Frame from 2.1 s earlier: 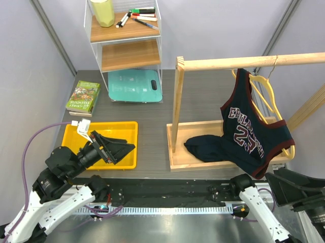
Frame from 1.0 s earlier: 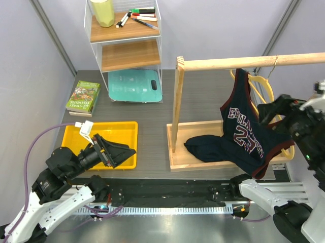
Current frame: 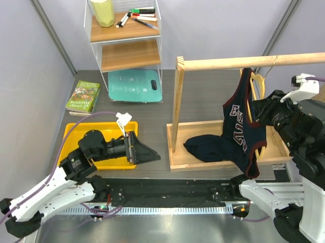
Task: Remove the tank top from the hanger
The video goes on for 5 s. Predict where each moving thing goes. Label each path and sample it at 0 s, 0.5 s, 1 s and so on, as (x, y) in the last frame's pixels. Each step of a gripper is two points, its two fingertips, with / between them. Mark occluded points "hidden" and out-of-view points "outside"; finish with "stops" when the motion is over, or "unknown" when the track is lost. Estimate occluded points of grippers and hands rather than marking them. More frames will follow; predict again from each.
navy tank top with maroon trim: (234, 133) (226, 129) (230, 130) (233, 139) (235, 150) (236, 157) (236, 160) (236, 161) (236, 162) (235, 162) (230, 162)
yellow plastic hanger: (254, 110) (246, 103) (253, 106) (253, 125) (252, 141) (251, 149) (250, 152) (250, 154) (251, 156) (252, 159) (250, 164)
robot's left gripper: (158, 154)/(161, 157) (183, 176)/(187, 187) (184, 172)/(190, 184) (187, 162)/(193, 174) (212, 131)/(224, 141) (222, 127)/(233, 133) (224, 122)/(234, 128) (224, 123)/(231, 127) (227, 123)/(230, 124) (226, 123)/(226, 123) (212, 109)/(212, 109)
robot's right gripper: (254, 102)/(258, 102) (250, 99)/(251, 99) (258, 100)/(259, 100) (259, 119)/(260, 119) (258, 142)/(259, 141) (256, 147)/(257, 147) (255, 152)/(256, 152) (255, 153)/(256, 153) (256, 155)/(257, 154) (258, 162)/(259, 161) (257, 174)/(258, 173)

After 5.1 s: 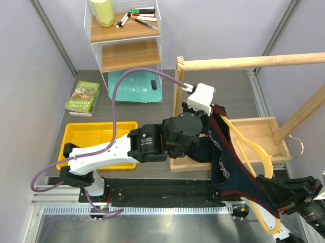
navy tank top with maroon trim: (229, 161) (229, 163) (232, 166) (232, 169) (229, 169) (228, 170) (227, 171) (227, 171) (228, 174) (222, 173) (213, 171)
yellow plastic hanger: (249, 165) (252, 165) (256, 165) (252, 159) (244, 152) (241, 152) (239, 154) (239, 154) (240, 144) (238, 130) (235, 113)
robot's left gripper: (210, 108)/(210, 108) (200, 100)/(200, 100) (204, 110)/(204, 110) (205, 138)/(205, 138) (200, 143)/(209, 150) (225, 159)/(233, 177) (240, 163)/(248, 184) (246, 179)/(247, 182) (249, 202)/(249, 202) (228, 207)/(228, 207) (194, 175)/(194, 175)
robot's right gripper: (257, 176)/(258, 175) (258, 184)/(258, 183) (275, 193)/(276, 192) (261, 167)/(261, 167) (253, 153)/(253, 153) (247, 155)/(248, 155) (246, 156)/(247, 156) (247, 156)/(248, 156) (248, 148)/(248, 148) (251, 132)/(252, 132) (242, 120)/(243, 120)

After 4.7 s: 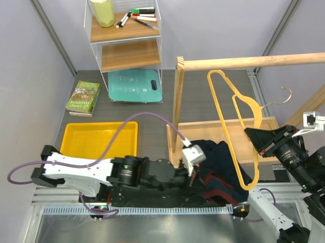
navy tank top with maroon trim: (219, 172) (210, 170) (208, 170) (207, 170) (199, 165) (179, 154) (159, 137) (139, 124) (114, 111) (89, 95) (64, 92)
yellow plastic hanger: (238, 125) (234, 107) (234, 101) (234, 98) (239, 100) (238, 105) (236, 103) (240, 104) (239, 103) (237, 104) (235, 106)
robot's left gripper: (210, 190)/(210, 190) (189, 176)/(189, 176) (184, 175)/(184, 175) (181, 173)/(181, 173) (166, 159)/(166, 159) (148, 137)/(148, 137) (133, 87)/(133, 87) (99, 67)/(99, 67) (63, 39)/(63, 39) (48, 20)/(48, 20) outside
robot's right gripper: (247, 129)/(248, 129) (243, 109)/(244, 109) (239, 101)/(240, 101) (237, 100)/(237, 100) (243, 116)/(257, 117) (253, 129)/(270, 131) (254, 132)/(270, 134) (251, 134)/(267, 135) (245, 133)/(260, 135) (240, 134)/(255, 135) (233, 135)/(247, 135)

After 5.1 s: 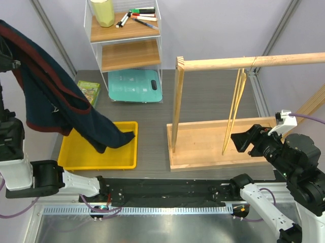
navy tank top with maroon trim: (61, 94) (74, 112) (125, 111) (105, 118) (104, 132) (104, 141) (96, 147) (105, 141) (108, 143) (109, 146) (109, 147)
robot's left gripper: outside (52, 42)/(52, 42) (99, 51)/(99, 51) (61, 65)/(61, 65) (87, 107)/(87, 107) (83, 115)/(83, 115) (58, 125)/(58, 125) (107, 97)/(107, 97) (111, 116)/(111, 116) (98, 135)/(98, 135) (88, 151)/(93, 140)
robot's right gripper: (232, 135)/(246, 135) (229, 135)/(243, 135) (230, 138)/(243, 139) (230, 139)/(243, 140) (224, 142)/(237, 143) (223, 145)/(236, 145) (223, 145)/(236, 145) (223, 146)/(236, 145) (223, 146)/(235, 146) (222, 148)/(234, 147) (219, 149)/(231, 149)

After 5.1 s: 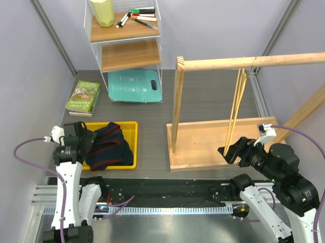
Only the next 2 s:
robot's left gripper: (84, 151)/(92, 136) (99, 119)/(111, 106) (137, 136)/(151, 133) (148, 153)/(156, 153) (149, 156)/(150, 159)
robot's right gripper: (219, 148)/(231, 148) (216, 147)/(228, 148) (210, 144)/(220, 147) (200, 143)/(207, 146) (199, 140)/(204, 143)

